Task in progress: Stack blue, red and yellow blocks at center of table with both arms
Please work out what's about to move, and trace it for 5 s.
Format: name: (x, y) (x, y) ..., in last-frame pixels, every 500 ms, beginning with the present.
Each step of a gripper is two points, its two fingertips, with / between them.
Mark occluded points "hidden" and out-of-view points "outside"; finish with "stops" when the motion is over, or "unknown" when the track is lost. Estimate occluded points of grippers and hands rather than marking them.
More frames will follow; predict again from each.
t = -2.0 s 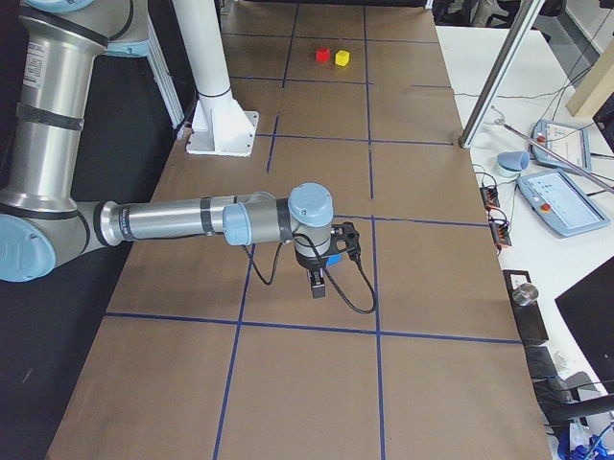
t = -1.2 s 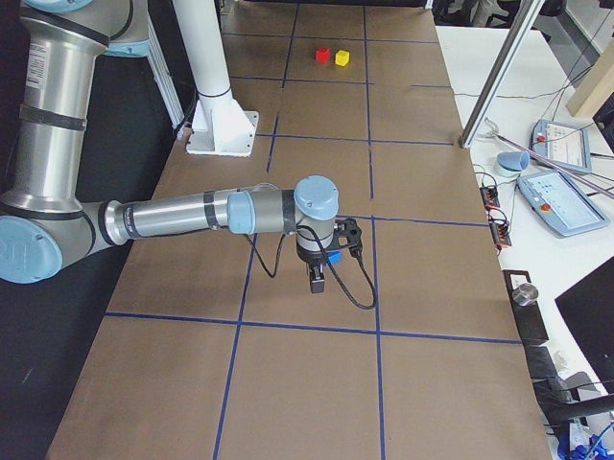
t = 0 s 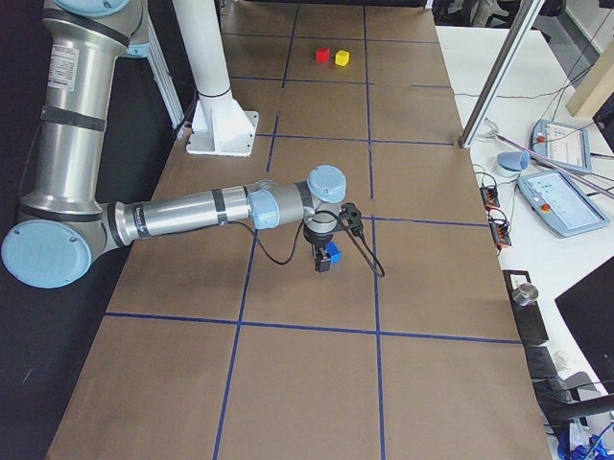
blue block: (330, 254) (330, 254) (330, 255) (330, 256) (330, 218) (330, 179) (330, 140) (328, 136) stops
robot's right gripper: (310, 241)/(319, 269) (317, 236)/(329, 259) (321, 239)/(334, 261) (322, 246)/(334, 266) (328, 240)/(335, 253) (328, 189)/(332, 201) (330, 135)/(330, 146) (332, 127)/(330, 136) (328, 127)/(326, 136) (328, 124)/(327, 137) (328, 118)/(327, 134)

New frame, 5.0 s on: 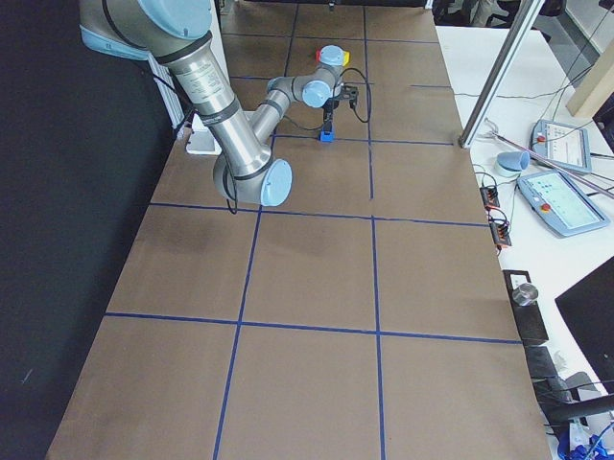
red block: (322, 56) (322, 56) (322, 56) (322, 56) (322, 56) (322, 56) (322, 56) (325, 57) (330, 62) (330, 81) (329, 100)
robot's left gripper: (339, 1)/(333, 8) (336, 19)/(328, 27) (332, 31)/(325, 40) (331, 41)/(324, 50) (329, 43)/(323, 50) (327, 44)/(321, 51) (327, 46)/(321, 53) (327, 50)/(323, 54) (334, 56)/(331, 60) (331, 82)/(329, 87) (330, 105)/(329, 112)
robot's right gripper: (328, 118)/(327, 135) (325, 126)/(325, 144) (324, 129)/(324, 147) (323, 129)/(324, 147) (322, 129)/(322, 147) (322, 129)/(322, 147) (322, 129)/(322, 147) (320, 144)/(320, 163) (323, 175)/(325, 196) (324, 201)/(329, 225) (324, 206)/(330, 231)

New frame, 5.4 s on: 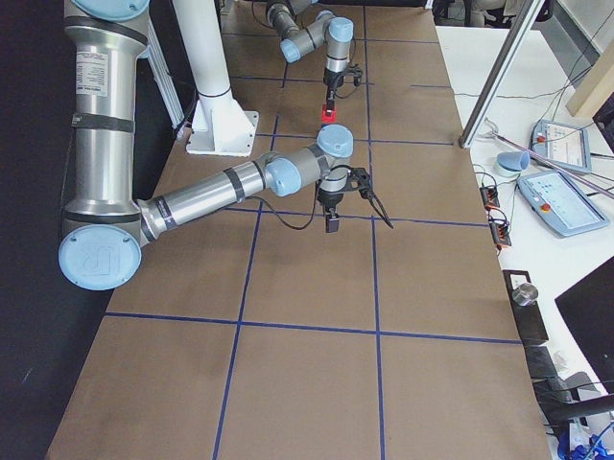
robot's left gripper: (330, 112)/(329, 119) (331, 114)/(330, 121) (330, 114)/(330, 122) (329, 114)/(328, 124) (331, 107)/(330, 119) (338, 71)/(335, 81) (347, 38)/(338, 47) (347, 35)/(338, 44) (350, 44)/(342, 53) stops

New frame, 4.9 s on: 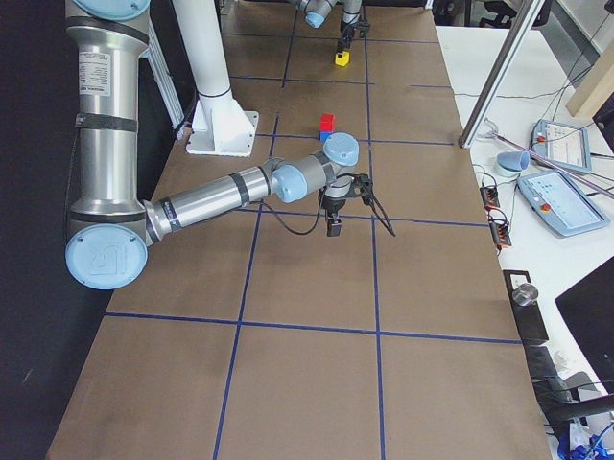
yellow block: (342, 58) (341, 59) (340, 63) (337, 76) (330, 88) (322, 99) (324, 107) (326, 110) stops
robot's left gripper: (349, 46)/(342, 55) (348, 50)/(341, 58) (347, 54)/(343, 60) (347, 66)/(344, 70) (331, 85)/(331, 90) (324, 96)/(324, 104) (326, 101)/(327, 109) (329, 104)/(329, 112) stops

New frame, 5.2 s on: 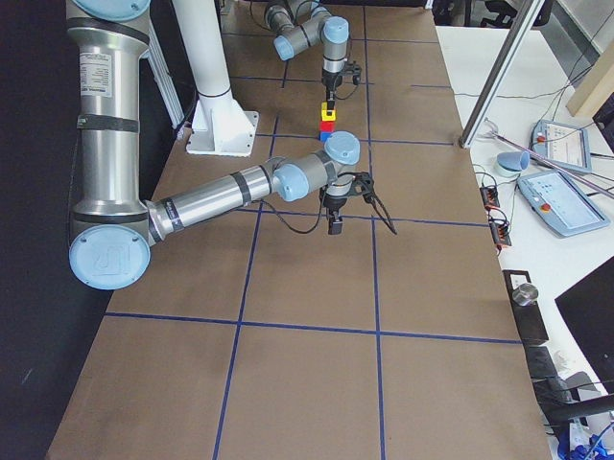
robot's left gripper: (331, 106)/(331, 114) (330, 106)/(330, 114) (330, 97)/(330, 111) (334, 63)/(332, 73) (334, 21)/(328, 31) outside outside outside stops
robot's right gripper: (326, 208)/(332, 233) (326, 208)/(332, 233) (326, 208)/(332, 233) (330, 211)/(336, 236) (335, 232)/(344, 260) (328, 245)/(338, 274) (316, 251)/(323, 281) (303, 265)/(308, 297) (302, 271)/(306, 303) (305, 276)/(310, 308) (310, 274)/(315, 306)

